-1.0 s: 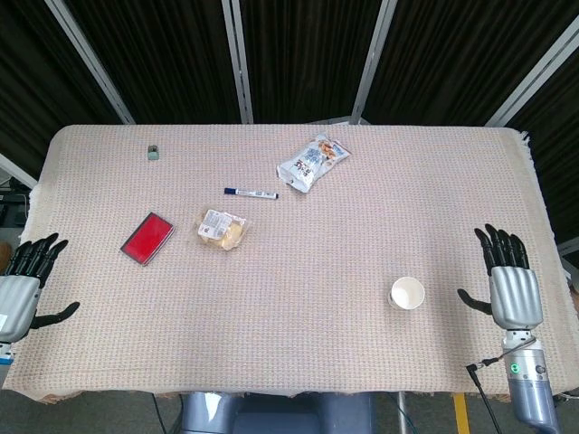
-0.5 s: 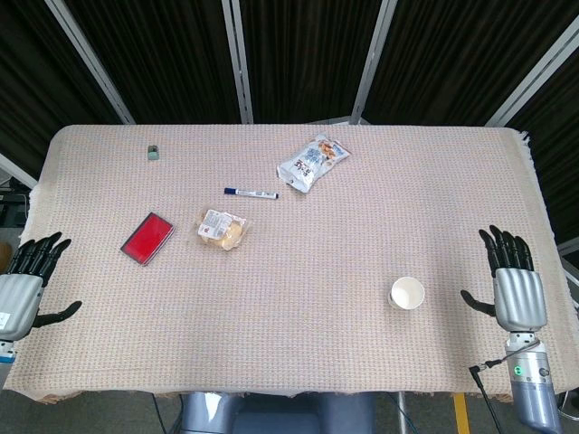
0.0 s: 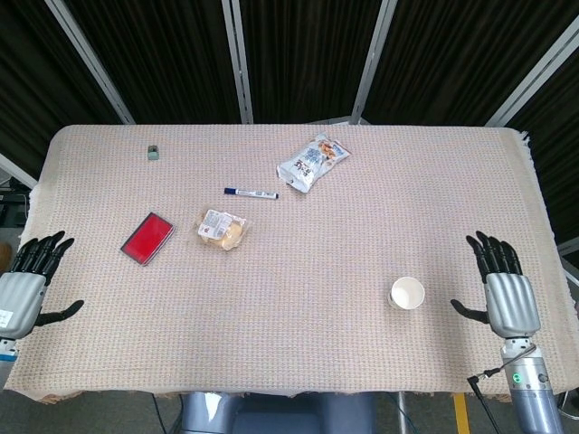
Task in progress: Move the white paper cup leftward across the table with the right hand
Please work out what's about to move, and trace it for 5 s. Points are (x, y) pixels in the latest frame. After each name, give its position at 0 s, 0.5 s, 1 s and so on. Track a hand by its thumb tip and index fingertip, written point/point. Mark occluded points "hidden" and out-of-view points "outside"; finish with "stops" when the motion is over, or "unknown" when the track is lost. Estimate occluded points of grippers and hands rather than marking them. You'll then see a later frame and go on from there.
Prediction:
white paper cup: (406, 294) (406, 294) (406, 294) (406, 294) (404, 294) (384, 272) (361, 259) (374, 258) (392, 251) (392, 240) (391, 238)
right robot hand: (451, 301)/(468, 237) (413, 322)/(411, 266) (399, 321)/(395, 272) (401, 315)/(399, 275) (400, 307)/(400, 282) (381, 284)/(382, 259) (358, 270)/(359, 247) (373, 269)/(376, 243) (396, 268)/(404, 223) (383, 267)/(387, 229) (380, 258)/(382, 224)

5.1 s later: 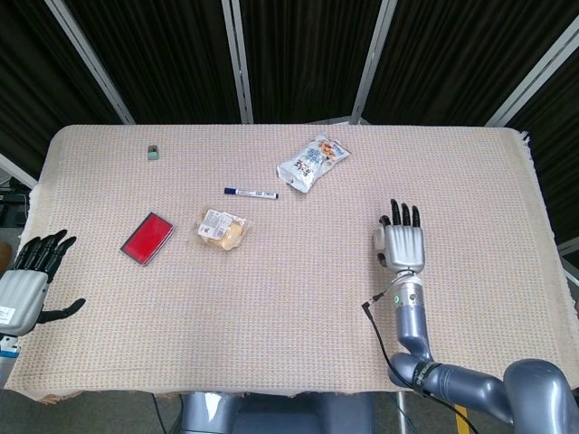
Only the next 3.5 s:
white paper cup: (391, 239) (392, 241) (382, 236) (363, 237) (355, 244) (361, 248) stops
right robot hand: (380, 255)/(381, 222) (379, 253)/(381, 229) (370, 247)/(373, 224) (354, 242)/(362, 222) (351, 244)/(362, 228) (363, 251)/(375, 231) (386, 255)/(405, 218) (417, 269)/(439, 208)

